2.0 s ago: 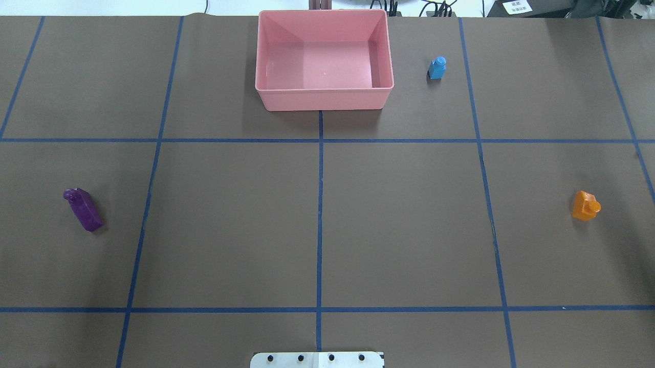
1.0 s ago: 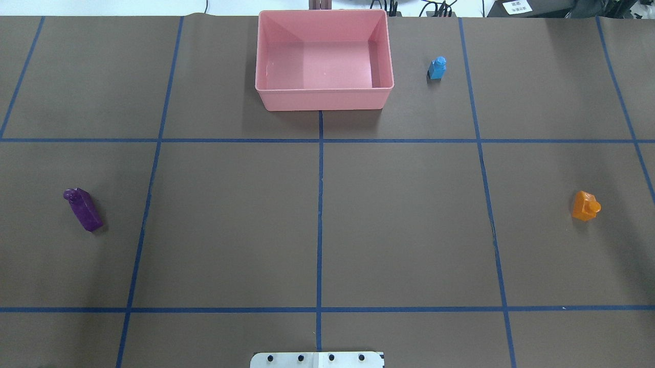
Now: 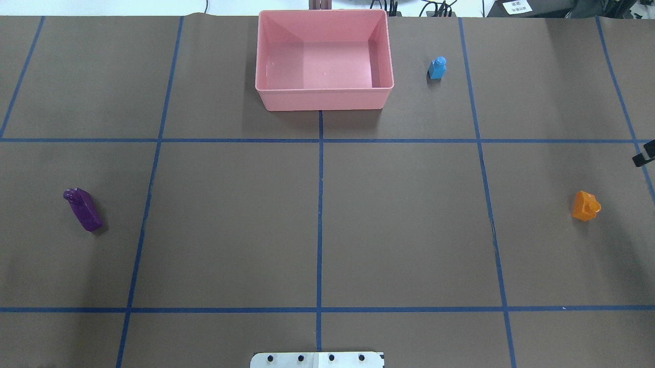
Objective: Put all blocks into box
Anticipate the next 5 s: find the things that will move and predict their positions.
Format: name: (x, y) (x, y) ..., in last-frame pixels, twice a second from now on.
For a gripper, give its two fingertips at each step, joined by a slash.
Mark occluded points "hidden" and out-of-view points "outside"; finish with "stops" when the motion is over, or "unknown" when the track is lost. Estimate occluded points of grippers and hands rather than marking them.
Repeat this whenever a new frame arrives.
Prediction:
orange block: (585, 206) (585, 206) (585, 206) (582, 205) (562, 199) (525, 163) (461, 103) (405, 54) (363, 31) (332, 43) (315, 80)
purple block: (84, 209) (84, 209) (84, 209) (84, 209) (84, 209) (84, 209) (84, 209) (84, 209) (86, 208) (91, 206) (121, 187)
robot's left gripper: outside outside outside outside outside outside/(18, 172) (41, 208)/(80, 198) (66, 224)/(103, 212) (71, 225)/(103, 215) (92, 216)/(107, 211) (125, 194)/(139, 189)
robot's right gripper: (632, 161)/outside (573, 181)/(611, 184) (571, 191)/(610, 197) (557, 194)/(594, 201) (554, 198)/(569, 202) (511, 155)/(524, 160) (456, 97)/(470, 103) (391, 47)/(405, 53) (354, 24)/(367, 30) (325, 39)/(337, 46) (314, 47)/(339, 61)

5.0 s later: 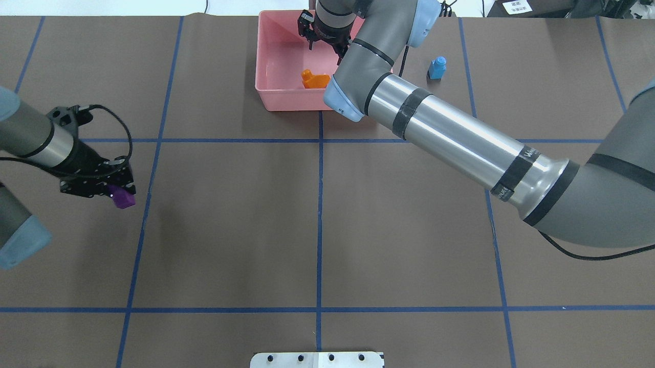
purple block: (117, 190) (191, 131) (257, 67) (277, 43) (277, 67) stops
small blue block: (437, 68) hidden (437, 68) (437, 68) (437, 68) (438, 67) (439, 58) (385, 46) (346, 42) (338, 55) (332, 67)
robot's left gripper: (121, 196)/(135, 191) (211, 124)/(226, 117) (266, 65)/(279, 58) (274, 47)/(287, 40) (272, 42)/(305, 23) (274, 49)/(308, 30) (242, 79)/(276, 60) (181, 135)/(216, 121) (112, 204)/(150, 202) (51, 277)/(91, 288) (13, 350)/outside
robot's right gripper: (314, 48)/(338, 61) (353, 39)/(385, 57) (403, 44)/(435, 56) (420, 50)/(453, 59) (423, 59)/(454, 67) (420, 67)/(450, 74) (431, 54)/(444, 58) (393, 21)/(406, 26) (333, 36)/(345, 42) (312, 39)/(336, 54) (314, 13)/(348, 33)

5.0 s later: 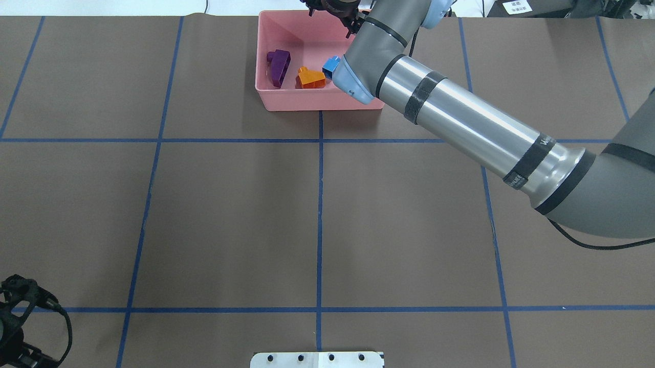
long blue block: hidden hidden hidden hidden hidden (52, 356) (119, 295) (184, 228) (235, 155) (275, 86) (298, 41)
robot's left gripper: (15, 346)/(53, 367) outside outside outside outside outside (94, 330)/(109, 333) (179, 237)/(194, 238) (238, 147)/(253, 145) (291, 64)/(306, 61) (291, 31)/(304, 28)
robot's right gripper: (313, 14)/(347, 34) (338, 12)/(372, 32) (348, 12)/(382, 32) (350, 14)/(383, 34) (351, 14)/(384, 33) (367, 6)/(401, 27) (475, 35)/(509, 51) (590, 102)/(628, 110) outside outside outside

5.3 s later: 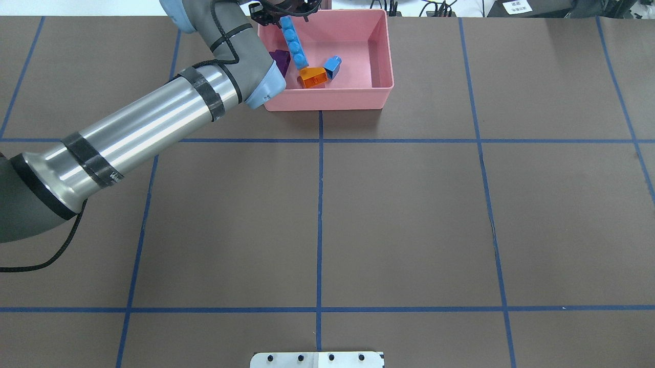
green block: hidden hidden hidden hidden hidden hidden hidden hidden hidden (536, 73) (440, 48)
robot's left gripper: (284, 25)/(304, 19) (276, 15)/(314, 5) (232, 35)/(272, 33) (126, 72)/(168, 81) (51, 96)/(94, 110) (22, 107)/(65, 123) outside/(27, 141) outside outside outside outside
robot's right gripper: outside outside outside outside outside outside outside outside outside (540, 76)/(555, 78) (409, 32)/(424, 33)

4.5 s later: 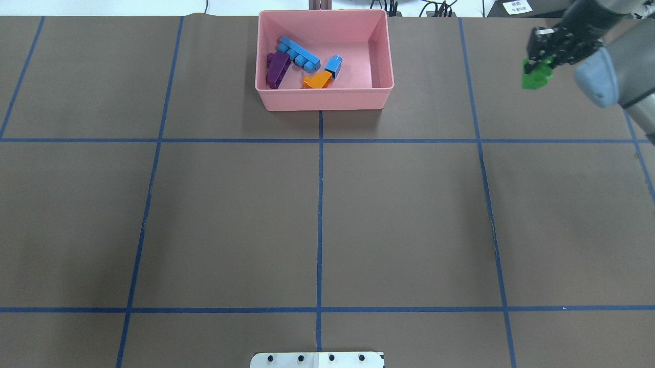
green block: (536, 73) (430, 46) (354, 36) (351, 70) (350, 84) stops
robot's right gripper: (526, 71)/(540, 73) (399, 29)/(414, 30) (336, 32)/(352, 35) (339, 40)/(374, 48) (473, 54)/(508, 65) (635, 131)/outside outside outside outside outside outside

